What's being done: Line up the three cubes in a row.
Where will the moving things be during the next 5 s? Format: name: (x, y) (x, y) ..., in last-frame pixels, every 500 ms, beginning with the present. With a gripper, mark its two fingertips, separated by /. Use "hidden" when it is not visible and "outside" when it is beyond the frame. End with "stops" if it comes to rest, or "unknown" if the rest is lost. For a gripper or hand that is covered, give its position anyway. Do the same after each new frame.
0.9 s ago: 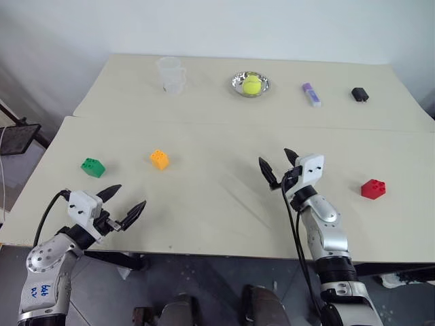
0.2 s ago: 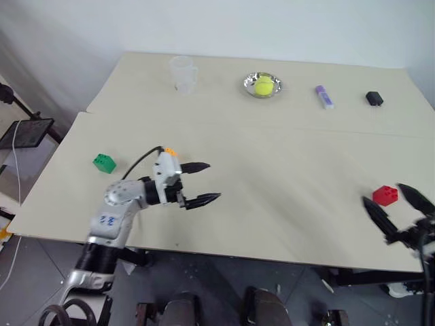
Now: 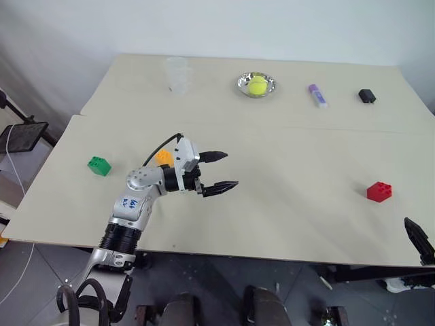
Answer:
red cube: (379, 192) (383, 194) (387, 194) (331, 170) (261, 187) (260, 187) (264, 188) (263, 189) (260, 189) (263, 189) (265, 189)
green cube: (99, 166) (105, 164) (105, 164) (92, 169) (95, 166) (92, 168) (100, 165) (105, 166) (118, 170) (172, 176) (225, 182)
left gripper: (228, 155)/(239, 183) (222, 170)/(231, 197) (215, 166)/(224, 194) (203, 166)/(213, 193) (189, 173)/(200, 198) (138, 176)/(158, 195) (75, 189)/(104, 193) (78, 173)/(105, 176) (113, 168)/(128, 175) (170, 173)/(177, 182) (227, 177)/(227, 190)
right gripper: (405, 217)/(434, 204) (379, 175)/(409, 171) (374, 190)/(394, 185) (315, 175)/(328, 166) (253, 196)/(252, 183) (258, 195)/(258, 163) (261, 213)/(263, 179) (261, 221)/(265, 186) (260, 224)/(267, 190) (278, 231)/(290, 199) (297, 238)/(312, 208)

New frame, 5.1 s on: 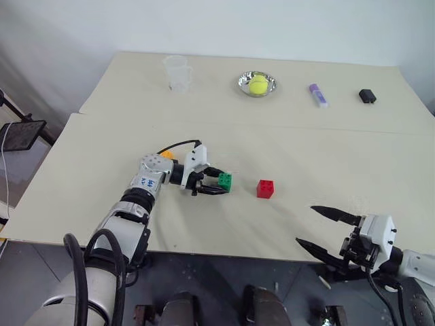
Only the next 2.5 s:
orange cube: (166, 160) (160, 160) (161, 160) (162, 160) (177, 173) (191, 181)
left gripper: (228, 175)/(229, 192) (175, 162)/(186, 190) (146, 155)/(165, 170) (154, 152)/(171, 162) (177, 168)/(184, 179) (192, 175)/(195, 188)
right gripper: (295, 238)/(310, 206) (275, 219)/(285, 187) (266, 214)/(277, 181) (262, 217)/(274, 184) (267, 216)/(281, 184) (284, 225)/(298, 192)

